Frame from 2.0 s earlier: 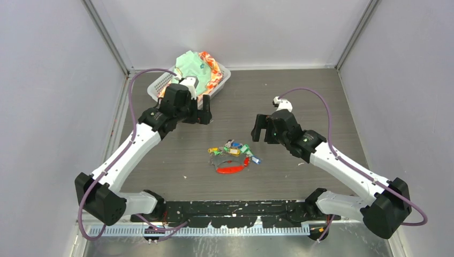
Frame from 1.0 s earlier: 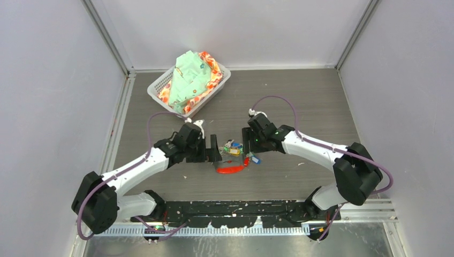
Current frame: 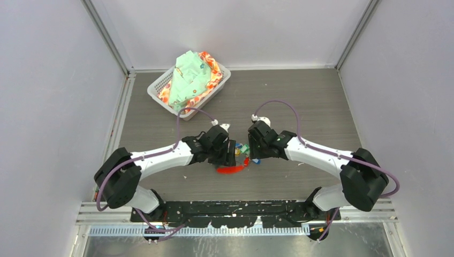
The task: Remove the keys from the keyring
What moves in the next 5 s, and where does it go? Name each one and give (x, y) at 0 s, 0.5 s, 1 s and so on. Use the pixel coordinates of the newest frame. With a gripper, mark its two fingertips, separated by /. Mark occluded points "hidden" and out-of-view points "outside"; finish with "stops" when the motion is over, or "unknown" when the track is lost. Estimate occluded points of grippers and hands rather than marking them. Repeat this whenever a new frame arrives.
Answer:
red-handled keyring with colourful tagged keys: (233, 157) (233, 157) (233, 157) (233, 157) (233, 157) (231, 157) (231, 160) (235, 162) (236, 156) (237, 144) (235, 147)
robot's left gripper: (223, 161)/(235, 163) (219, 159)/(231, 161) (219, 160)/(230, 161) (216, 162)/(227, 164) (213, 164)/(225, 165) (219, 149)/(229, 149) (220, 141)/(227, 142) (223, 143)/(226, 149) (229, 150)/(232, 156) (231, 145)/(236, 154) (229, 137)/(238, 152)
robot's right gripper: (251, 155)/(259, 154) (246, 152)/(250, 153) (250, 156)/(253, 157) (247, 153)/(250, 154) (248, 155)/(248, 156) (239, 140)/(239, 140) (235, 144)/(235, 144) (236, 148)/(236, 148) (238, 141)/(239, 141) (238, 131)/(238, 131) (236, 135)/(236, 134)

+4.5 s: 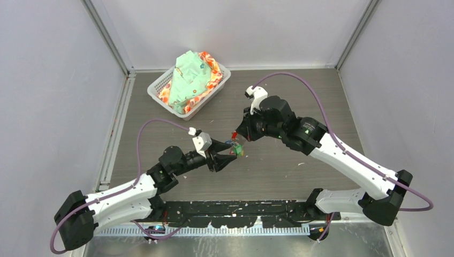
red-handled keyring with colourful tagged keys: (237, 144) (235, 147) (233, 150) (235, 148) (229, 141) (229, 154) (228, 163) (227, 168) (230, 173) (234, 169) (239, 163)
robot's left gripper: (231, 145)/(236, 155) (229, 137)/(237, 151) (236, 139)/(242, 151) (239, 140)/(240, 142) (230, 137)/(231, 139) (229, 147)/(230, 150) (227, 164)/(227, 166) (228, 166)/(228, 168) (234, 168)/(234, 170) (239, 166)/(239, 167) (242, 157)/(242, 157)
robot's right gripper: (238, 131)/(238, 130) (236, 134)/(236, 134) (234, 137)/(235, 137) (237, 133)/(237, 132) (239, 136)/(245, 132) (238, 135)/(251, 129) (243, 140)/(253, 137) (242, 155)/(248, 150) (242, 156)/(246, 151) (247, 158)/(252, 151) (253, 161)/(259, 147)

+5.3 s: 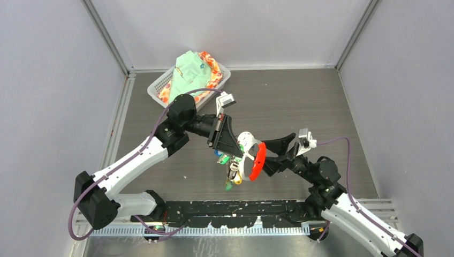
red-handled keyring with colourful tagged keys: (241, 160) (242, 158) (243, 157) (242, 158) (241, 160) (238, 164) (233, 166) (230, 167) (234, 169) (241, 169) (244, 169)
robot's left gripper: (244, 155)/(244, 155) (244, 154)/(244, 154) (245, 154)/(244, 154) (244, 154)/(244, 154) (244, 156)/(244, 156) (243, 159)/(243, 159) (235, 163)/(236, 164) (229, 163)/(229, 165) (235, 163)/(236, 165) (236, 159)/(240, 165) (232, 157)/(236, 164)
robot's right gripper: (253, 156)/(259, 142) (249, 149)/(257, 132) (244, 151)/(251, 132) (245, 144)/(250, 131) (245, 139)/(248, 132) (252, 135)/(252, 135) (249, 141)/(249, 140) (246, 148)/(247, 148) (247, 151)/(247, 150) (249, 154)/(249, 153) (250, 157)/(250, 156)

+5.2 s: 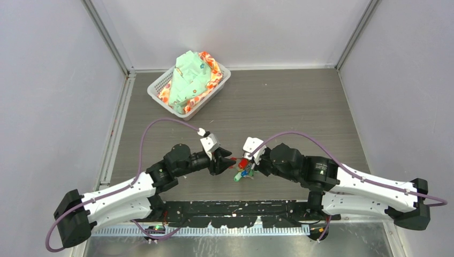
red-handled keyring with colourful tagged keys: (243, 169) (245, 173) (244, 175) (243, 177) (243, 178) (242, 177) (244, 179) (244, 176) (241, 167) (241, 173) (242, 167)
robot's left gripper: (232, 154)/(236, 161) (237, 153)/(240, 161) (243, 157)/(245, 165) (245, 158)/(246, 165) (247, 159)/(247, 164) (249, 162)/(249, 162) (249, 162)/(249, 163) (248, 162)/(249, 163) (236, 153)/(238, 160) (237, 160)/(238, 163) (239, 162)/(240, 166)
robot's right gripper: (249, 158)/(249, 157) (249, 163)/(249, 162) (249, 167)/(249, 166) (249, 167)/(249, 166) (248, 167)/(248, 166) (249, 167)/(249, 167) (251, 167)/(251, 166) (250, 168)/(250, 167) (244, 161)/(244, 161) stops

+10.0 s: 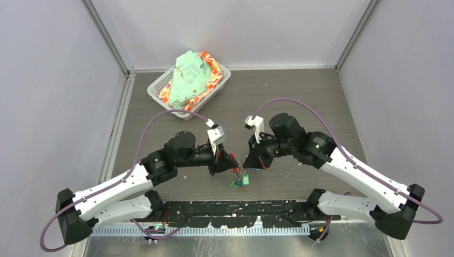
robot's left gripper: (237, 164)/(237, 164) (237, 164)/(237, 164) (237, 163)/(237, 163) (236, 164)/(236, 164) (237, 164)/(237, 166) (237, 162)/(238, 166) (236, 159)/(237, 164) (241, 160)/(241, 164) (244, 158)/(245, 163) (245, 159)/(246, 162) (245, 155)/(246, 159)

